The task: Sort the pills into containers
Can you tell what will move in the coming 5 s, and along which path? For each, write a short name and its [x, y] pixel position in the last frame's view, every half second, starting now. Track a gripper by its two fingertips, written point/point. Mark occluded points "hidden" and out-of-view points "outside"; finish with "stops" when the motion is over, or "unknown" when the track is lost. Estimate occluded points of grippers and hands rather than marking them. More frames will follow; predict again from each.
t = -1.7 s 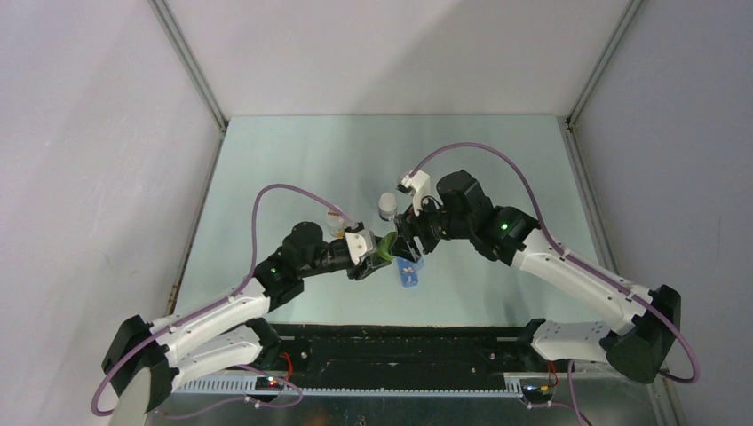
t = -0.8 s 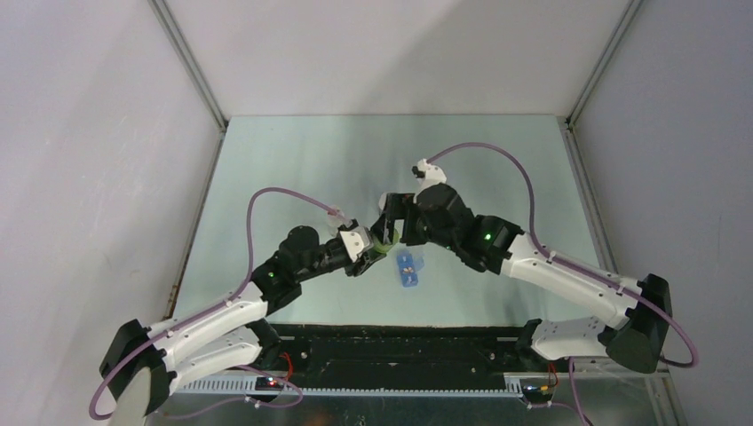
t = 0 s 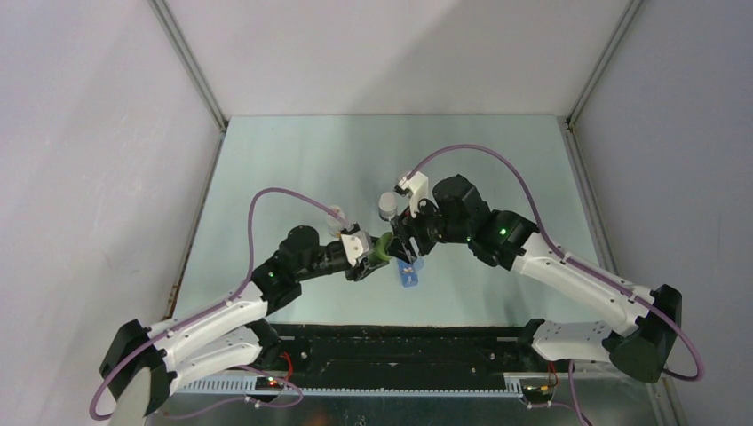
green pill bottle: [381, 248] [377, 248] [380, 248] [378, 250] [377, 247] [378, 245] [380, 246] [408, 241] [462, 230] [471, 234] [472, 232]
robot's left gripper: [383, 244]/[389, 260] [381, 243]/[387, 259] [378, 240]/[385, 256] [381, 244]/[387, 260] [380, 245]/[386, 261] [375, 238]/[382, 254] [379, 240]/[385, 257] [373, 229]/[388, 261] [342, 207]/[370, 228] [325, 204]/[357, 213] [328, 213]/[359, 215]
robot's right gripper: [386, 250]/[400, 233] [378, 244]/[392, 234] [376, 224]/[410, 222] [382, 253]/[406, 234] [385, 255]/[396, 246] [376, 239]/[397, 236] [370, 236]/[398, 232] [377, 237]/[394, 234] [460, 216]/[479, 219] [469, 224]/[486, 227] [460, 217]/[492, 223]

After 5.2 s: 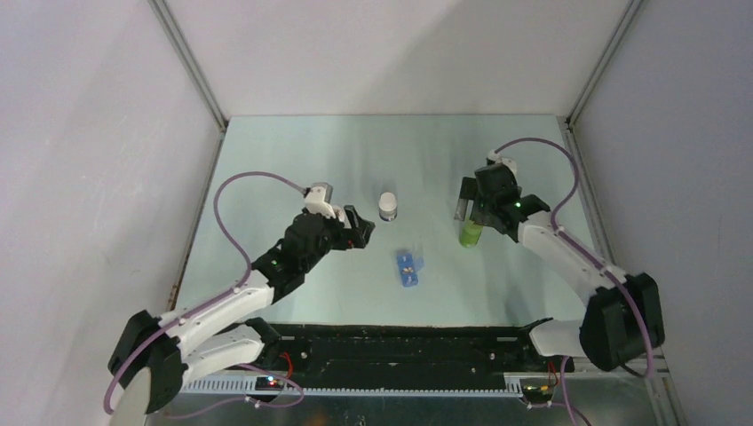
robot's left gripper: [345, 223]/[372, 224] [384, 250]/[396, 248] [392, 260]/[400, 259] [394, 258]/[404, 256] [399, 258]/[406, 256] [401, 257]/[406, 255] [402, 258]/[407, 256] [399, 256]/[408, 253] [395, 249]/[409, 247] [389, 253]/[402, 253] [385, 259]/[394, 259]
robot's right gripper: [462, 212]/[494, 218] [451, 241]/[466, 243] [437, 264]/[446, 266] [430, 267]/[438, 268] [420, 267]/[429, 269] [418, 264]/[426, 266] [413, 265]/[422, 267] [408, 269]/[419, 271] stops

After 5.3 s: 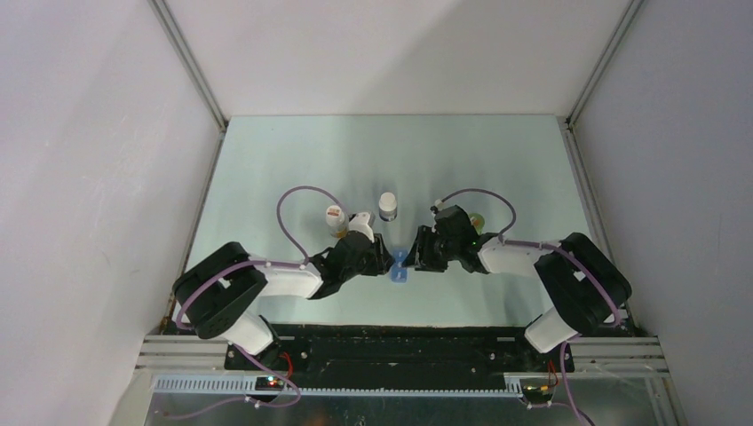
blue pill organizer: [400, 266] [398, 266] [397, 264] [399, 255] [402, 232] [403, 225] [402, 225] [399, 225] [399, 222] [399, 219] [397, 228]
robot's left gripper: [385, 259]/[394, 259] [382, 262]/[391, 263] [384, 263]/[390, 264] [371, 241]/[386, 241] [377, 227]/[387, 227] [390, 225]/[396, 224] [394, 223]/[396, 222] [392, 223]/[395, 221] [392, 224]/[396, 222] [395, 223]/[397, 222] [393, 229]/[397, 229]
robot's right gripper: [403, 264]/[415, 267] [398, 264]/[403, 265] [396, 263]/[401, 265] [398, 251]/[402, 253] [404, 227]/[405, 230] [404, 221]/[405, 224] [401, 224]/[402, 226] [400, 224]/[401, 227] [399, 220]/[400, 223] [398, 217]/[398, 220] [409, 214]/[422, 228]

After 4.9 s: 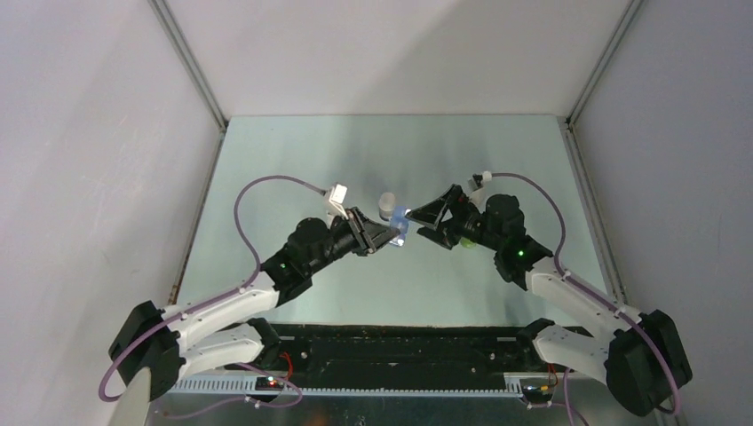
robot's left gripper: [394, 230]/[397, 230] [389, 235]/[394, 235] [389, 236]/[394, 236] [389, 238]/[393, 238] [386, 232]/[389, 232] [385, 229]/[388, 229] [380, 223]/[383, 222] [379, 220]/[381, 220] [380, 219]/[382, 219] [380, 218]/[383, 218] [368, 220]/[385, 219]
robot's right gripper: [407, 214]/[417, 229] [402, 214]/[422, 225] [395, 214]/[414, 224] [393, 219]/[402, 224] [393, 214]/[400, 219] [396, 211]/[403, 217] [407, 212]/[410, 215] [405, 215]/[410, 219] [402, 211]/[404, 213] [404, 208]/[404, 208] [406, 221]/[406, 221]

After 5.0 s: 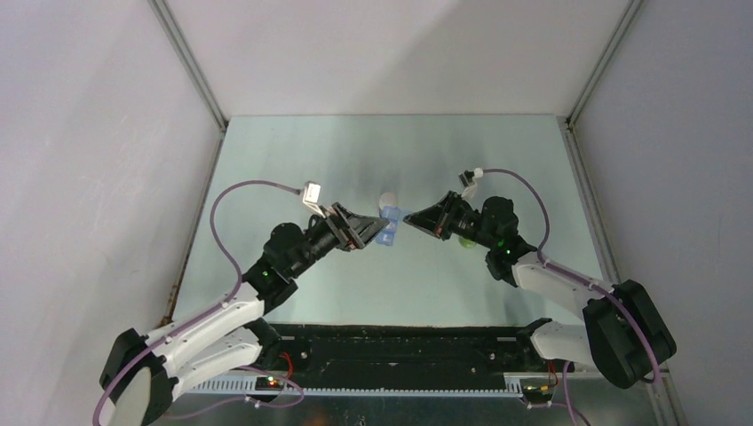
blue pill organizer: [388, 226] [391, 246] [395, 266] stops
white pill bottle with dark band: [387, 207] [387, 207] [387, 207] [386, 207] [385, 206] [392, 206] [412, 210] [417, 224] [422, 238] [414, 243] [404, 247]
amber pill bottle with labelled white cap: [337, 222] [337, 222] [337, 222] [337, 222] [337, 222] [337, 222] [336, 221] [329, 214] [322, 207] stops
robot's left gripper: [370, 220]/[386, 219] [347, 223]/[370, 221] [344, 224]/[369, 222] [328, 226]/[355, 222] [321, 233]/[347, 227] [331, 240]/[350, 236] [341, 239]/[351, 237] [331, 231]/[340, 227] [323, 227]/[338, 221] [346, 235]/[371, 247] [382, 238]/[397, 260]
robot's right gripper: [405, 218]/[405, 218] [405, 262]/[405, 262] [400, 256]/[417, 261] [385, 212]/[410, 212] [379, 203]/[397, 198] [387, 200]/[403, 197] [411, 201]/[428, 199] [431, 210]/[448, 209] [423, 224]/[438, 222] [415, 238]/[428, 236] [404, 240]/[416, 239]

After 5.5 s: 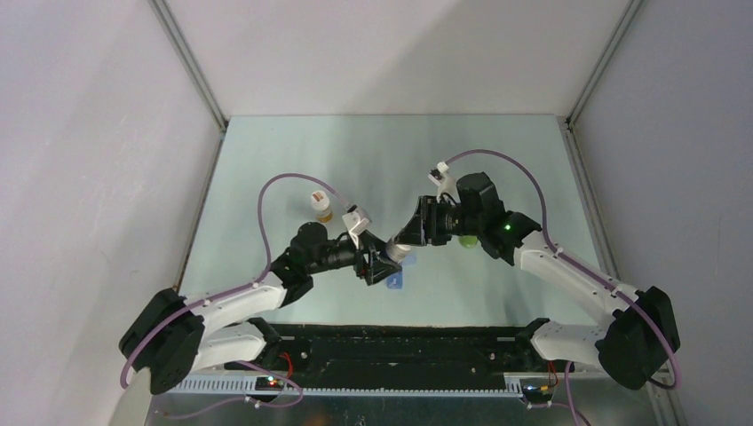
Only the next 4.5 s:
white pill bottle with dark band: [395, 251] [394, 248] [392, 246] [394, 244] [390, 239] stops
robot's left gripper: [390, 247]/[401, 266] [393, 247]/[400, 259] [392, 246]/[400, 257] [399, 247]/[405, 258] [392, 237]/[400, 248] [386, 232]/[397, 242] [386, 233]/[398, 244] [394, 241]/[403, 253] [392, 235]/[402, 246] [392, 235]/[402, 246]
robot's right gripper: [396, 240]/[407, 239] [388, 238]/[406, 235] [393, 227]/[400, 226] [396, 229]/[401, 225] [391, 219]/[410, 215] [392, 212]/[404, 215] [394, 213]/[399, 214] [395, 226]/[406, 216] [397, 217]/[413, 214] [393, 218]/[403, 217]

